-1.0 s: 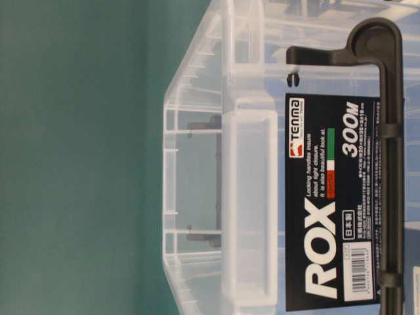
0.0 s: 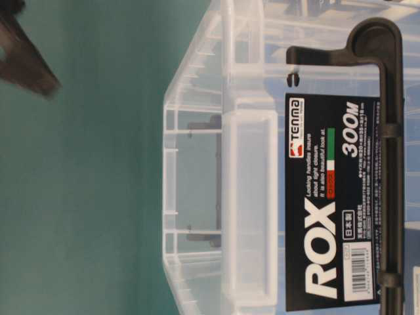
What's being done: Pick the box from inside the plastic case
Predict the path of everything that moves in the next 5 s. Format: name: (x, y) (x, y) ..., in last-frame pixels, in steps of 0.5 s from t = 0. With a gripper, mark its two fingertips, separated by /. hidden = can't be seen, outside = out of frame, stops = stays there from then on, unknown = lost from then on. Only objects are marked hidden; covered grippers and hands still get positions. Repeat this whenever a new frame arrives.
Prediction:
small printed box: (416, 277) (416, 277) (416, 277) (416, 277) (416, 277) (412, 273) (403, 264) (402, 264) (402, 264) (407, 264) (347, 248)
black robot gripper: (51, 96)/(60, 87) (157, 175)/(165, 167) (220, 218)/(231, 207) (305, 251)/(296, 225) (380, 283)/(354, 238) (411, 289)/(382, 226) (401, 287)/(372, 228) (406, 283)/(380, 235) (410, 279)/(387, 243) (415, 273)/(395, 240) (345, 267)/(329, 236)

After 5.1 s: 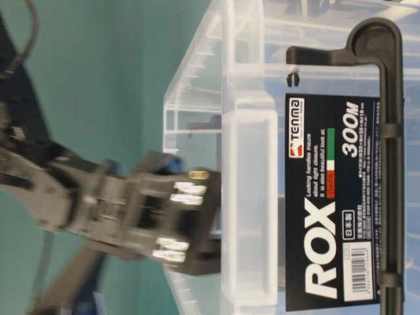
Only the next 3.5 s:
small printed box: (331, 244) (265, 158) (199, 71) (146, 1) hidden hidden hidden hidden
black robot gripper: (328, 266)/(312, 235) outside outside outside outside outside outside (133, 7)/(126, 1)

